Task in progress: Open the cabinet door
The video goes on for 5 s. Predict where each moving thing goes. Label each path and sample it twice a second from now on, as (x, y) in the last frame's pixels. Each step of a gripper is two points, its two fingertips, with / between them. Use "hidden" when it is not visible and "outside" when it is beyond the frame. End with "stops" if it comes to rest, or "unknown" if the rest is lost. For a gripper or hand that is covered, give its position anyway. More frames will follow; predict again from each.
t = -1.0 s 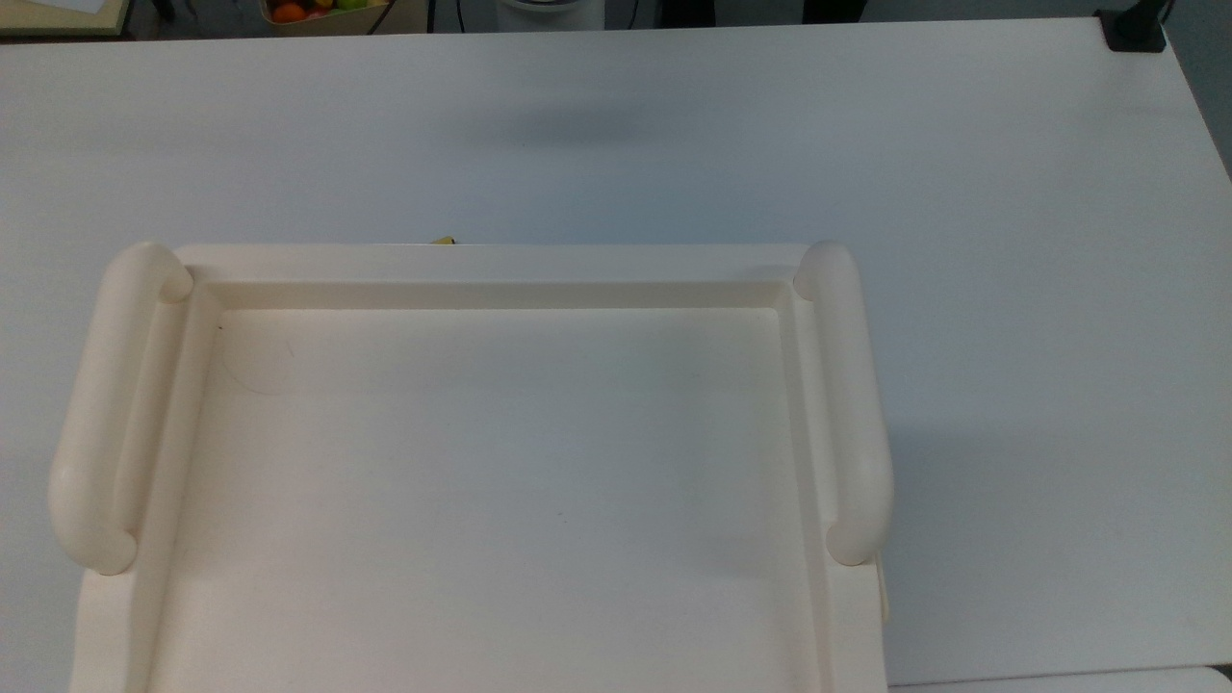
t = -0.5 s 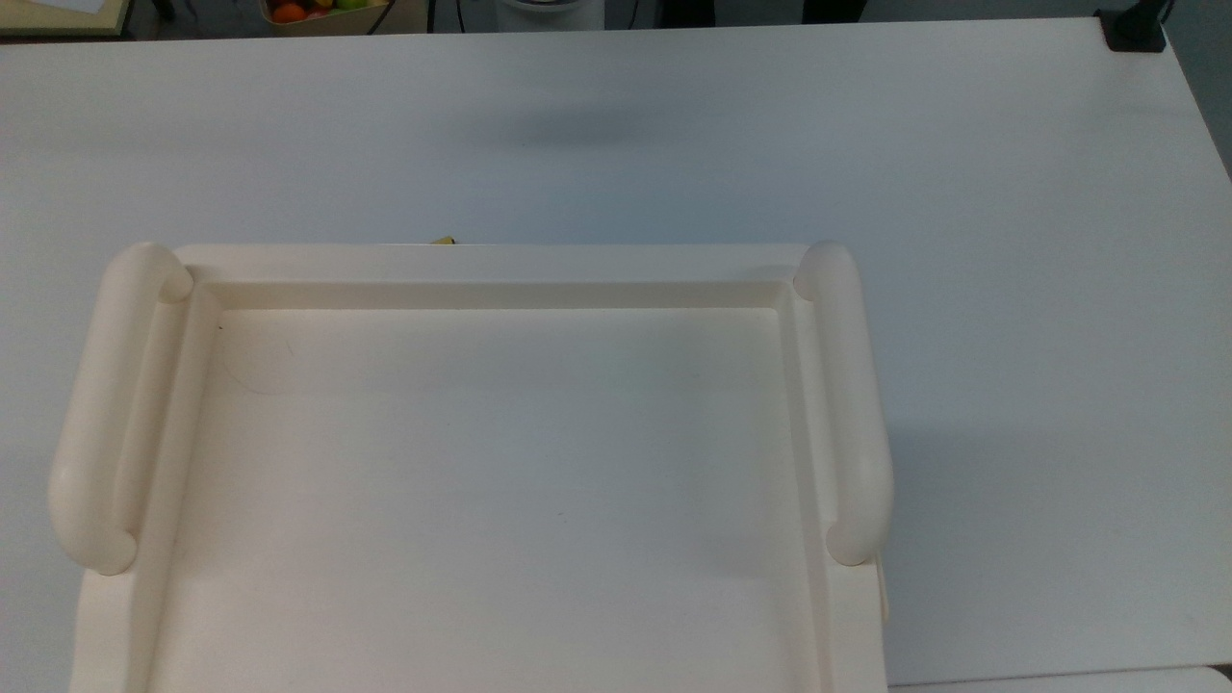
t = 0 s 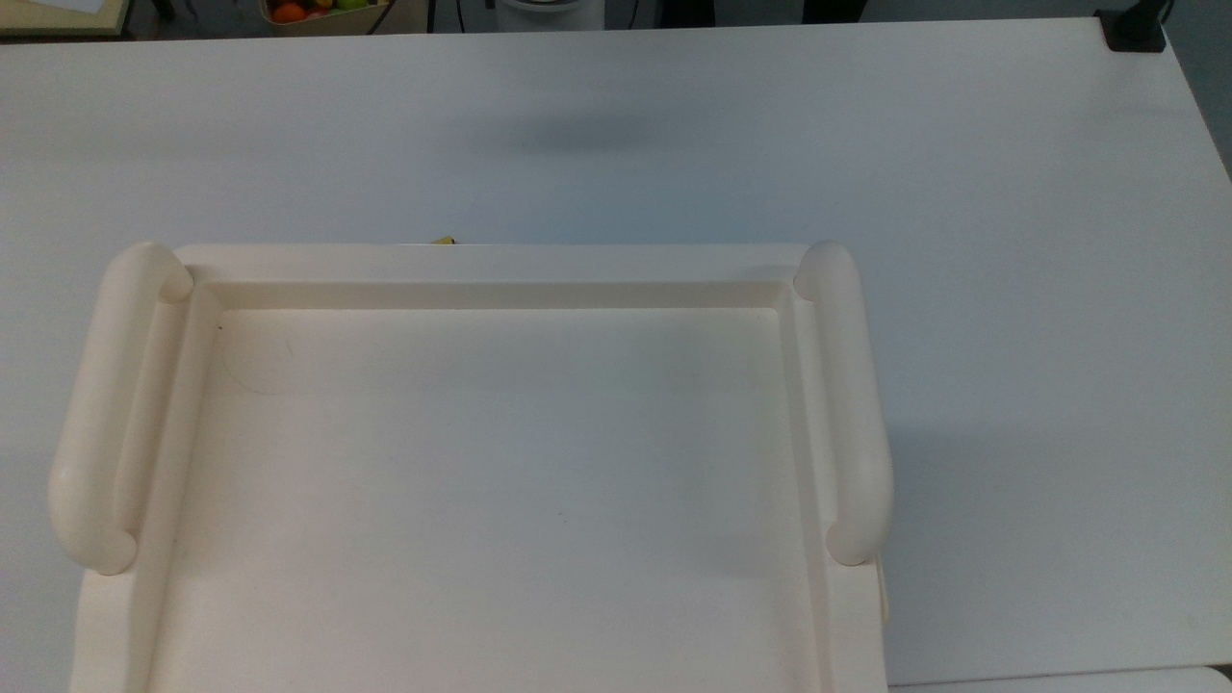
gripper: (390, 6)/(495, 10) (467, 73)/(581, 73) (537, 158)/(660, 156) (567, 245)/(695, 245) (624, 315)/(743, 310) (642, 329)/(729, 333) (672, 332)/(731, 334) (678, 331)/(734, 332) (684, 334)/(723, 335) (688, 335)/(710, 336) (685, 324)/(707, 325)

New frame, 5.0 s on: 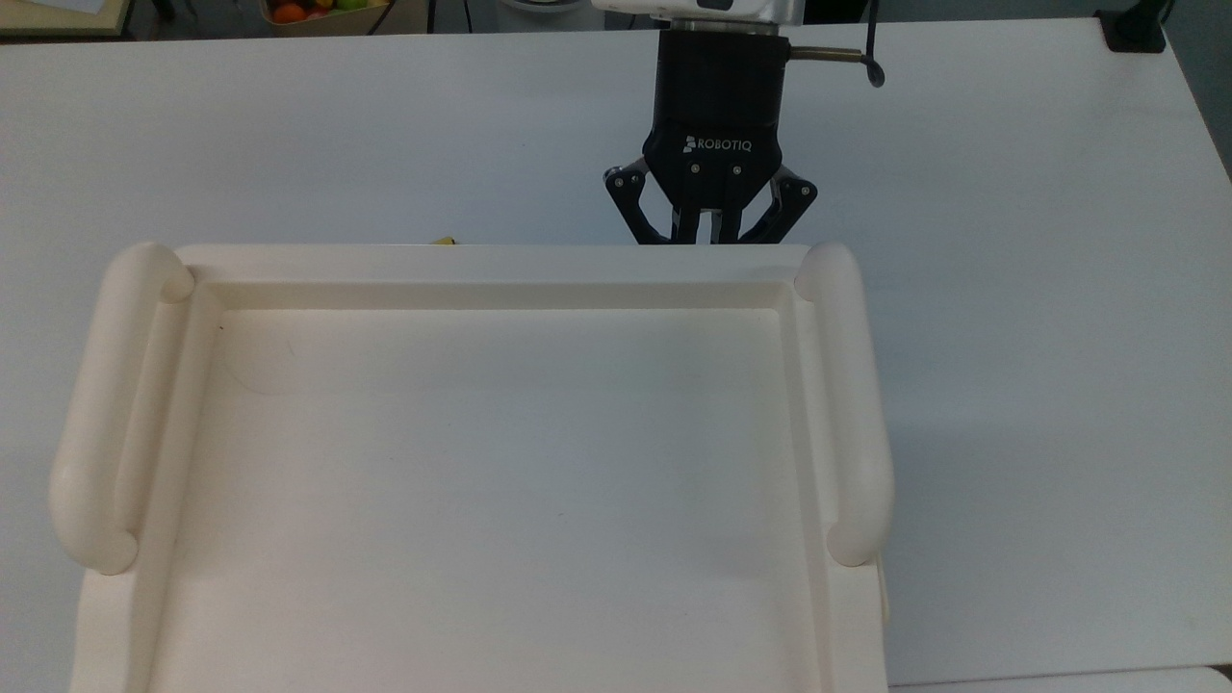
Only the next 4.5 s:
white cabinet door: hidden hidden (510, 304) (504, 294) (499, 286) (496, 280) (473, 260) (405, 208) (345, 191) (301, 193)
gripper: (685, 323)/(707, 324) (680, 295)/(702, 297) (609, 221)/(700, 233) (590, 117)/(713, 133) (621, 98)/(762, 104) (671, 180)/(820, 173) (649, 183)/(787, 185) (618, 146)/(746, 156) (495, 122)/(608, 139) (454, 110)/(559, 123)

